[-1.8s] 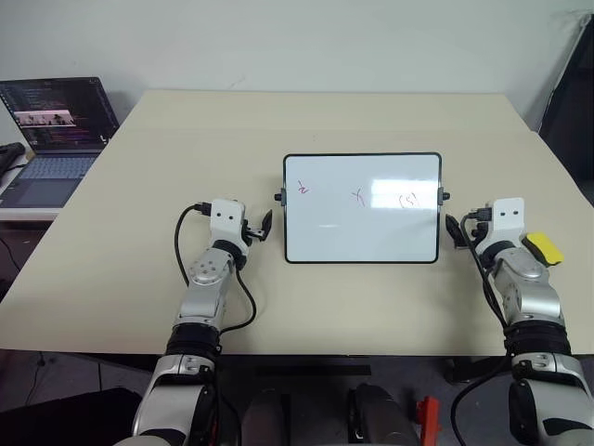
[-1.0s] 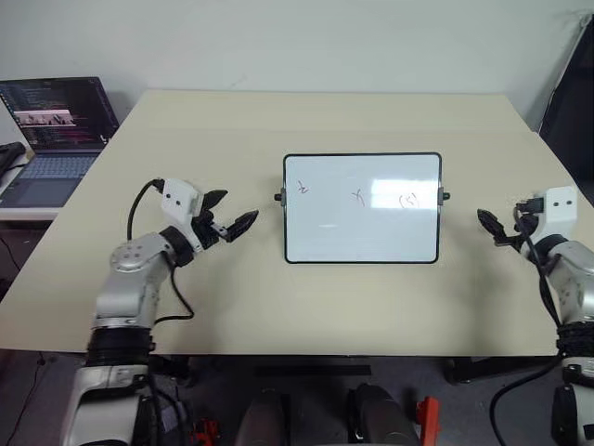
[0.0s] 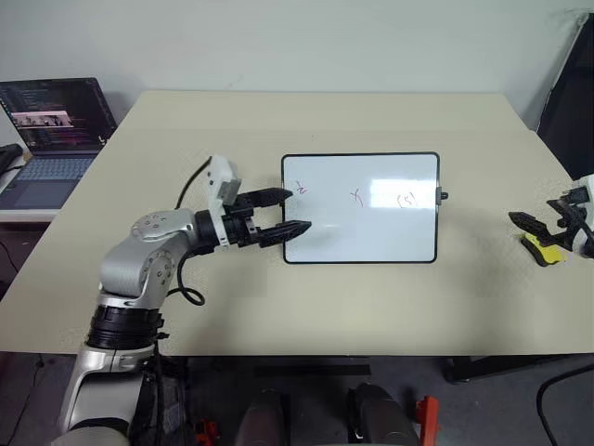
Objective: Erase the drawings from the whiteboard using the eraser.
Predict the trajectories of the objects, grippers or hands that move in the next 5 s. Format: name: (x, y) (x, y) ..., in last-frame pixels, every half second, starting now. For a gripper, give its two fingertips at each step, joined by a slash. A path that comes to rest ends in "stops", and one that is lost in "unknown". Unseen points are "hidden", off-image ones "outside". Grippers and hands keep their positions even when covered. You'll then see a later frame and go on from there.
yellow and black eraser: (541, 249) (541, 249) (535, 244) (527, 244) (523, 239) (510, 179) (382, 181) (333, 175) (305, 171) (293, 194) hidden
left gripper: (311, 223)/(292, 193) (335, 235)/(318, 200) (329, 231)/(315, 190) (343, 239)/(331, 196) (351, 243)/(339, 198) (306, 228)/(291, 188) (278, 226)/(260, 189) (270, 231)/(251, 196) (263, 235)/(241, 201) (260, 236)/(236, 202) (261, 233)/(237, 199)
right gripper: (509, 214)/(547, 202) (516, 239)/(549, 233) (510, 243)/(536, 238) (513, 243)/(530, 238) (516, 239)/(529, 233) (505, 183)/(520, 172) (378, 187)/(391, 173) (329, 182)/(341, 167) (301, 178)/(313, 163) (291, 201)/(298, 185) (303, 191)/(309, 175)

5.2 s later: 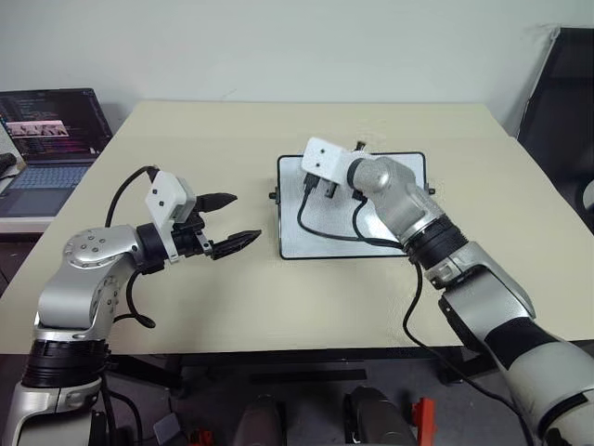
yellow and black eraser: hidden (303, 207) (369, 209) (436, 211) (474, 210) (469, 191) (447, 178) (370, 180) (354, 231) (372, 216) (490, 207)
left gripper: (262, 231)/(238, 197) (269, 230)/(247, 195) (273, 226)/(253, 189) (278, 222)/(260, 184) (280, 219)/(263, 179) (282, 213)/(264, 173) (284, 208)/(266, 167) (286, 218)/(269, 178) stops
right gripper: (314, 174)/(320, 157) (300, 216)/(305, 199) (365, 217)/(373, 200) (430, 218)/(440, 201) (468, 217)/(479, 200) (462, 199)/(474, 181) (441, 186)/(453, 167) (366, 188)/(376, 171) (353, 240)/(358, 223) (366, 226)/(375, 205) (485, 215)/(497, 197)

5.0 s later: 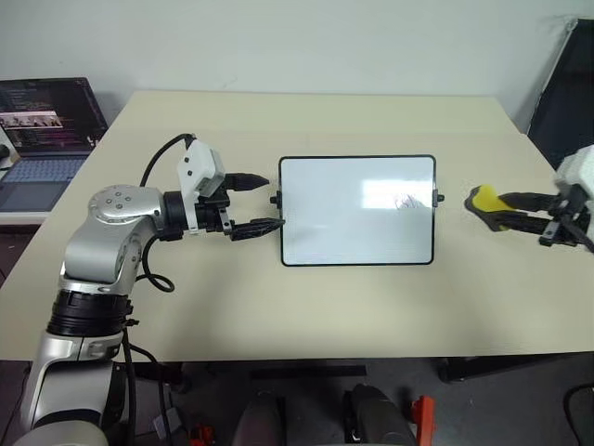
yellow and black eraser: (490, 207) (493, 211) (494, 220) (518, 208) (485, 195) (442, 183) (411, 205) (396, 225) (386, 203) (405, 194) (467, 221)
left gripper: (285, 221)/(270, 181) (283, 216)/(267, 176) (283, 214)/(265, 173) (281, 216)/(265, 176) (282, 216)/(265, 177) (282, 217)/(265, 178) (281, 219)/(264, 180) (281, 221)/(264, 182) (283, 220)/(266, 181) (292, 223)/(275, 184) (308, 230)/(294, 189)
right gripper: (485, 215)/(497, 197) (487, 218)/(499, 201) (488, 228)/(500, 211) (513, 215)/(526, 198) (480, 202)/(492, 184) (436, 191)/(447, 174) (408, 214)/(416, 197) (396, 233)/(401, 217) (385, 211)/(391, 194) (403, 200)/(409, 185) (463, 225)/(470, 215)

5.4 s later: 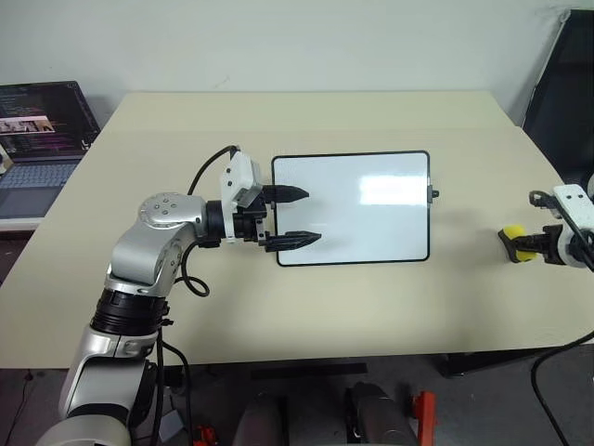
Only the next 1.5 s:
left gripper: (321, 235)/(309, 194) (317, 237)/(305, 196) (259, 183)/(223, 164) (254, 189)/(215, 184)
right gripper: (510, 244)/(519, 238) (494, 243)/(504, 238) (465, 211)/(495, 210) (444, 215)/(480, 214)

